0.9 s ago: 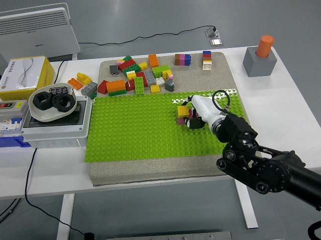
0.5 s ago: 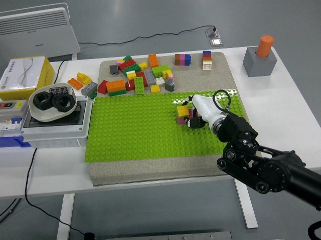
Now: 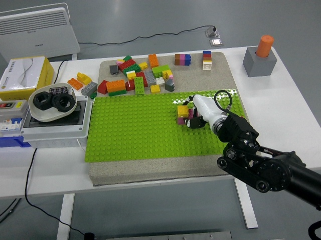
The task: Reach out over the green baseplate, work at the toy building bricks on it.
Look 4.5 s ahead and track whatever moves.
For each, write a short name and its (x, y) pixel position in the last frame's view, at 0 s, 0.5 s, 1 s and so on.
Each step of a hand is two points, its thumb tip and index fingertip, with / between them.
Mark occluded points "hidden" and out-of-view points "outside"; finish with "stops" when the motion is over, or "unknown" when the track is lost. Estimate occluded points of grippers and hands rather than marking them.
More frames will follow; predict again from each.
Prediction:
white and black robot hand: (184, 119)/(183, 105) (184, 119)/(184, 105) (184, 117)/(184, 103) (183, 120)/(185, 100) (170, 123)/(173, 98) (165, 125)/(169, 99) (172, 128)/(175, 105) (178, 130)/(181, 109) (178, 129)/(181, 109) (177, 127)/(181, 106)

